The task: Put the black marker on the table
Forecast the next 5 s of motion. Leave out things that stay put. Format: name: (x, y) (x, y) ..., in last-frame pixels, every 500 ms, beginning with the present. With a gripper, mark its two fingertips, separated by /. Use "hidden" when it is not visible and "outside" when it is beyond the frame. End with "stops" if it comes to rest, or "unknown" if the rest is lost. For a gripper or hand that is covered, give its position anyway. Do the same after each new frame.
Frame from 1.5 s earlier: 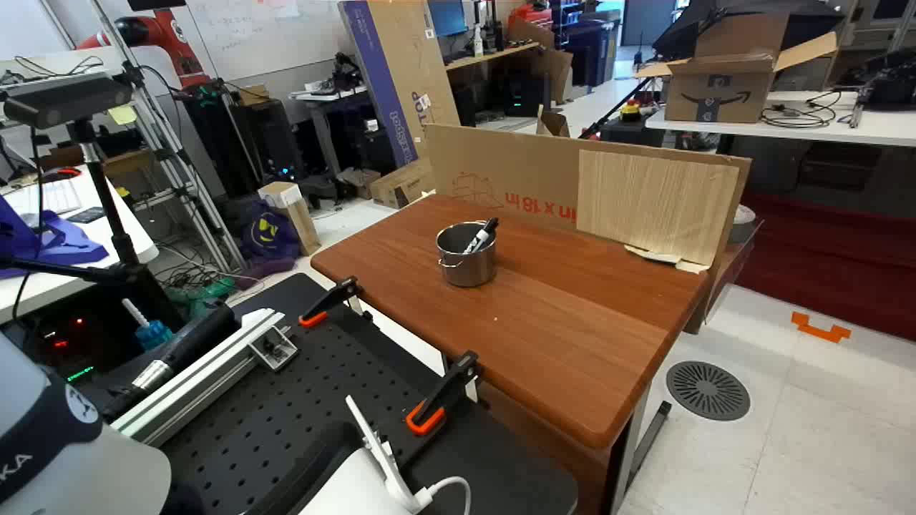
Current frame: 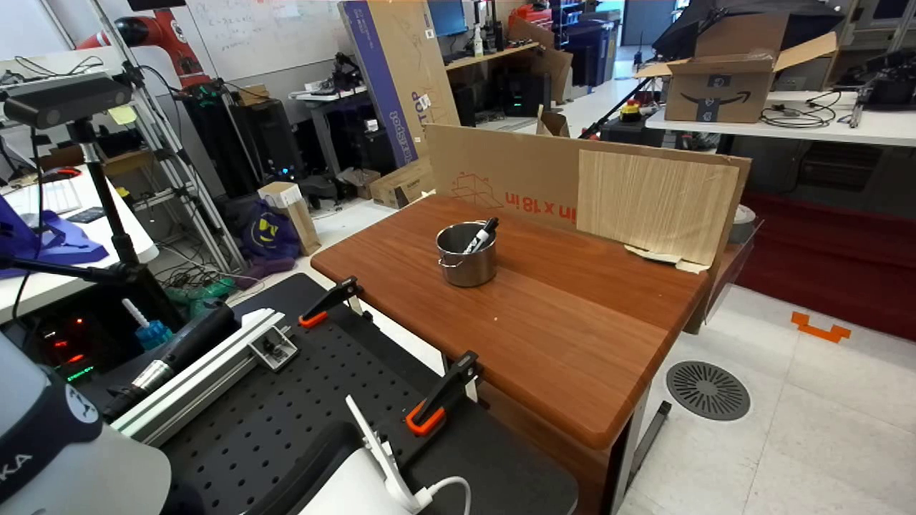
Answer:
gripper: outside outside outside outside (438, 63)/(412, 55) (481, 131)/(457, 115) (500, 187)/(478, 168) (507, 221)/(485, 202) (508, 235)/(487, 219) (506, 233)/(497, 226) (507, 220)/(502, 217)

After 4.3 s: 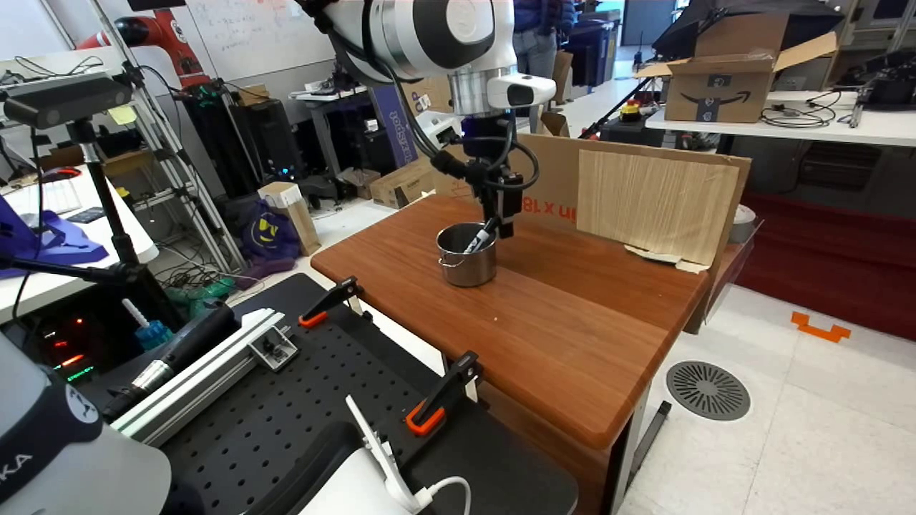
black and white marker: (475, 243) (477, 237) (473, 209) (450, 178) (427, 192) (424, 221) (426, 232) (430, 236) (434, 237) stops
gripper: (507, 236)/(493, 225) (505, 230)/(500, 226) (506, 195)/(501, 192) (477, 142)/(472, 139) (448, 172)/(443, 169) (450, 204)/(446, 201) (453, 222)/(449, 220) (463, 229)/(459, 226) (470, 230)/(460, 224) (471, 221)/(452, 209) (458, 203)/(440, 191)

